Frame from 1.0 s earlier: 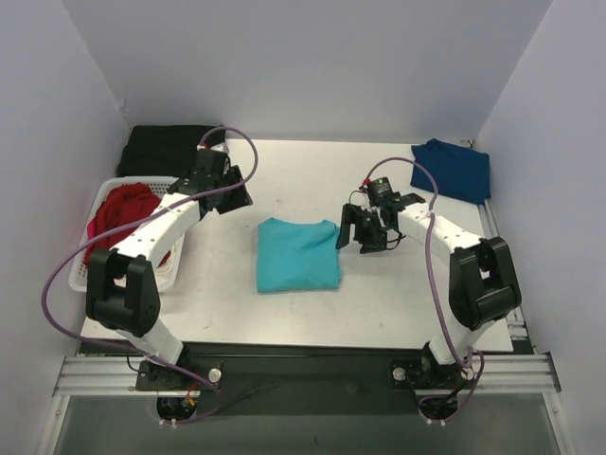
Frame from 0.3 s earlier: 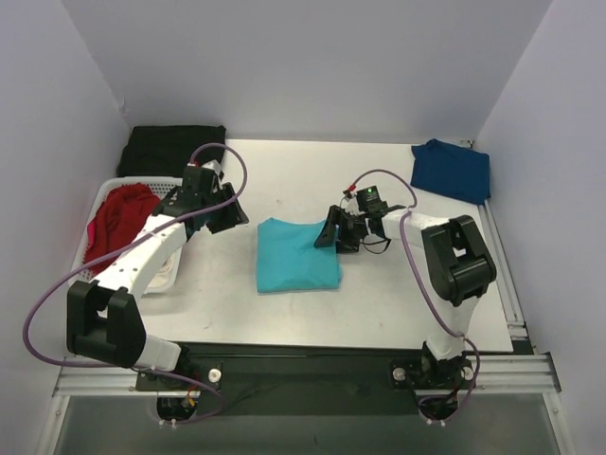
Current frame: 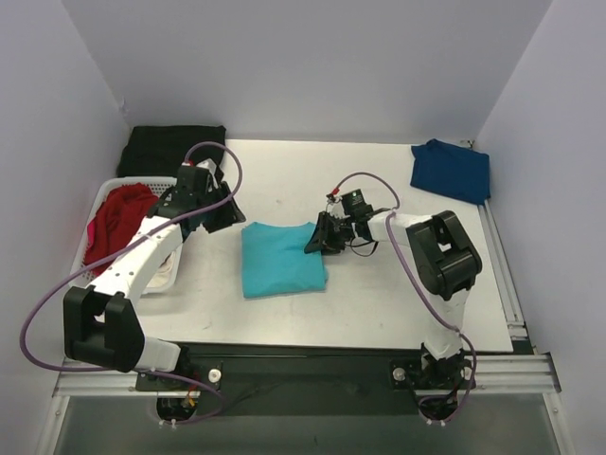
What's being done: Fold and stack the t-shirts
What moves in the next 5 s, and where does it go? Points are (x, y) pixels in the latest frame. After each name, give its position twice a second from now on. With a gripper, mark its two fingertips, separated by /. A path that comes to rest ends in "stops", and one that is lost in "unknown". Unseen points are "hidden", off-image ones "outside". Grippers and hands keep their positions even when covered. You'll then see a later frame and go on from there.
teal folded t-shirt: (283, 260) (289, 260) (324, 225) (371, 191) (414, 158) (433, 153) (445, 156) stops
robot's left gripper: (232, 223)/(245, 218) (228, 223)/(240, 217) (229, 218)/(242, 213) (242, 214)/(253, 210) (253, 209)/(263, 204) (260, 204)/(270, 199) (270, 198)/(279, 194) (271, 199)/(280, 195) (260, 199)/(282, 192) (242, 183)/(268, 180) (218, 198)/(248, 197)
robot's right gripper: (306, 252)/(312, 254) (315, 252)/(318, 253) (345, 211)/(349, 211) (397, 171)/(401, 171) (431, 145)/(435, 146) (462, 137)/(466, 138) (476, 151)/(480, 153) (477, 149)/(500, 158) (441, 142)/(466, 146) (388, 147)/(414, 149) (364, 219)/(391, 218)

